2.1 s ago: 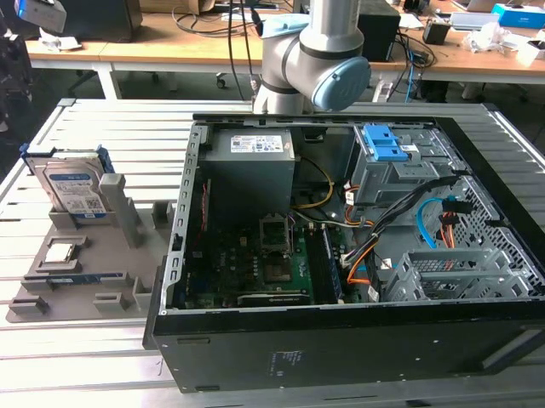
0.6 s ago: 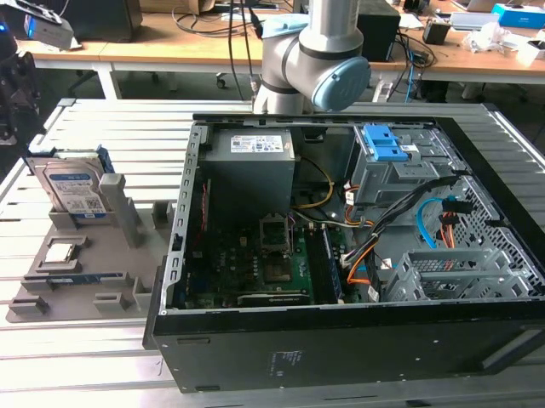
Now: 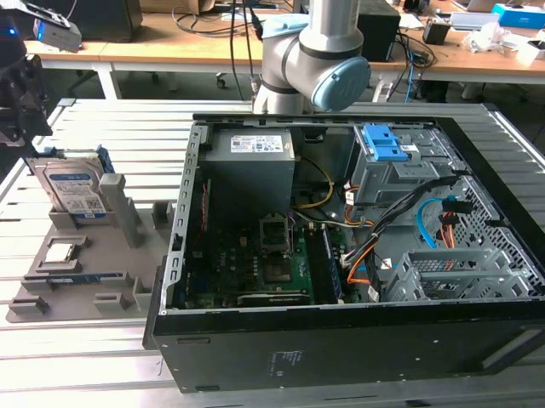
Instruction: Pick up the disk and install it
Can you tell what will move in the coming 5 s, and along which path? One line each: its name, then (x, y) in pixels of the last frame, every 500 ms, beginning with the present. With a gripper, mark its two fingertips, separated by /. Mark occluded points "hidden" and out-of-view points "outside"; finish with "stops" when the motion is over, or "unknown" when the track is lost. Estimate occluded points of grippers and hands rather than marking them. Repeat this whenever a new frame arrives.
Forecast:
gripper: (43, 138)/(30, 158) (50, 143)/(38, 163) (56, 149)/(45, 169) (63, 155)/(55, 174) (68, 160)/(60, 179) (69, 164)/(61, 183) (72, 164)/(64, 183) (71, 165)/(64, 184) (70, 167)/(62, 186) (70, 167)/(62, 186) (69, 171)/(64, 183)

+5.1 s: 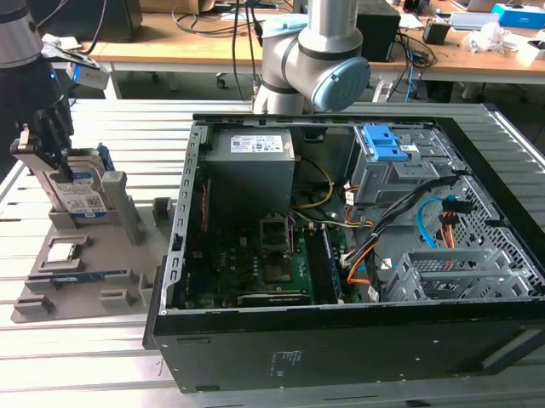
hard disk in blue caddy: (76, 185) (76, 185) (76, 185) (74, 181) (72, 177) (69, 173) (63, 167) (57, 160) (51, 154) (45, 146) (40, 135)
gripper: (69, 171)/(64, 183) (69, 171)/(64, 183) (69, 171)/(64, 183) (69, 171)/(64, 183) (66, 166)/(61, 179) (62, 157)/(57, 169) (58, 150)/(53, 162) (54, 140)/(48, 152) (50, 133)/(44, 144) (44, 121)/(37, 132) (39, 108)/(32, 119)

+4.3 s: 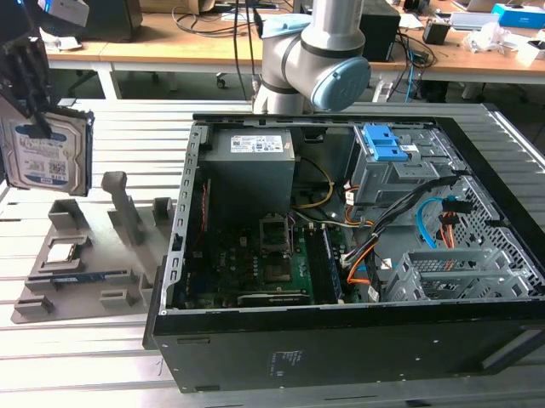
hard disk in blue caddy: (47, 150) (42, 139) (38, 129) (32, 114) (26, 98) (21, 89) (18, 79) (14, 70) (11, 62) (7, 53) (5, 43)
gripper: (47, 127)/(41, 139) (41, 112)/(34, 123) (36, 99)/(29, 110) (31, 84)/(23, 94) (24, 70)/(16, 80) (19, 58)/(10, 68) (15, 47)/(5, 57) (9, 35)/outside (5, 25)/outside (0, 16)/outside outside

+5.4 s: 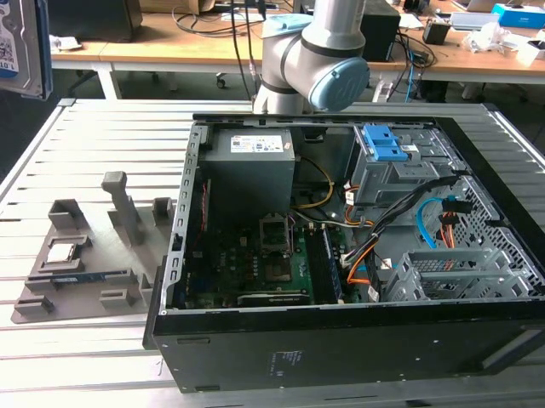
hard disk in blue caddy: (3, 36) (2, 25) (2, 21) (3, 21) (26, 20) (49, 20) (72, 19) (108, 19) (137, 19) (157, 19) (182, 19)

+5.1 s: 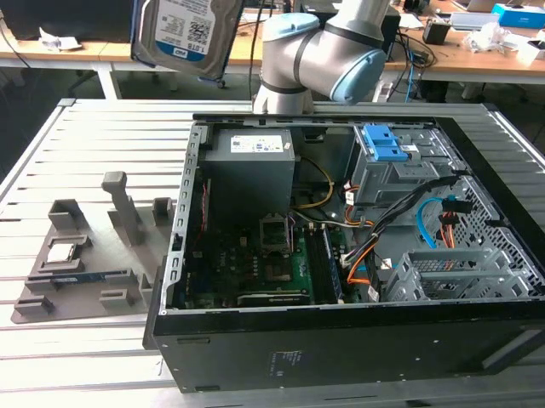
hard disk in blue caddy: (187, 19) (217, 20) (241, 20) (266, 20) (295, 21) (327, 21) (366, 23) (395, 23) (418, 24) (440, 24) (462, 25)

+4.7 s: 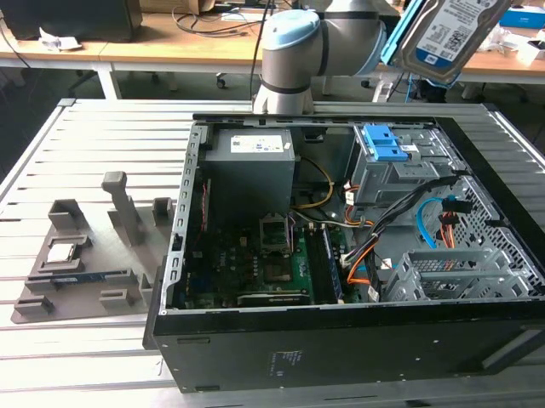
hard disk in blue caddy: (449, 25) (470, 25) (489, 26) (507, 27) (521, 29) (536, 30) (539, 43) (540, 58) (540, 73) (541, 89) (542, 98)

